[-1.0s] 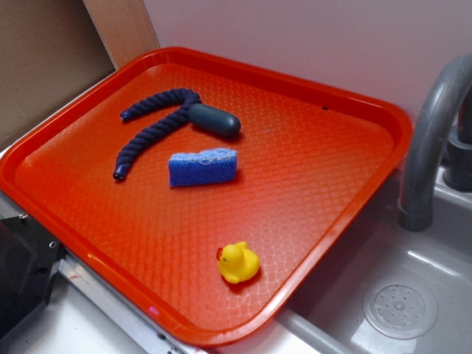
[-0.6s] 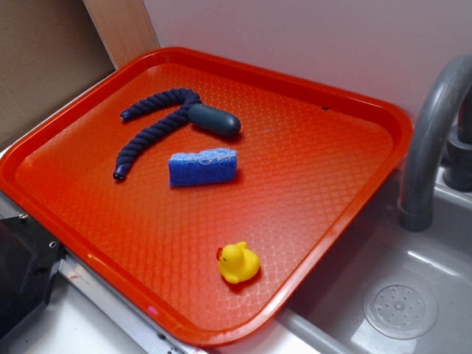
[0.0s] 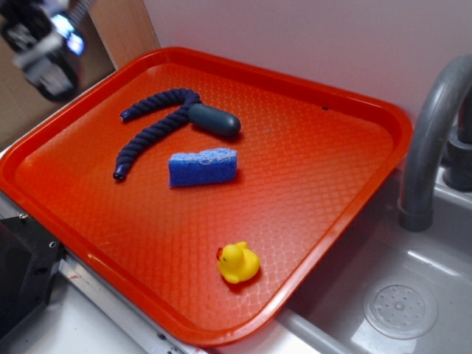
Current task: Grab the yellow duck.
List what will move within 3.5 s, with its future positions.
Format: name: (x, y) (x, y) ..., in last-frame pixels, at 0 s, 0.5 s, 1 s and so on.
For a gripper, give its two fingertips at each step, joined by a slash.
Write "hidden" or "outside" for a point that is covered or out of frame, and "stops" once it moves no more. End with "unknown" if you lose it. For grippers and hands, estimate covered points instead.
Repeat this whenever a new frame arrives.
robot's right gripper: (119, 68)/(112, 103) (202, 162)/(191, 213) (224, 209)/(214, 265) (241, 237)/(231, 297) (246, 252)/(237, 300) (241, 249)/(238, 285) (189, 145)/(200, 172) (87, 29)/(111, 37)

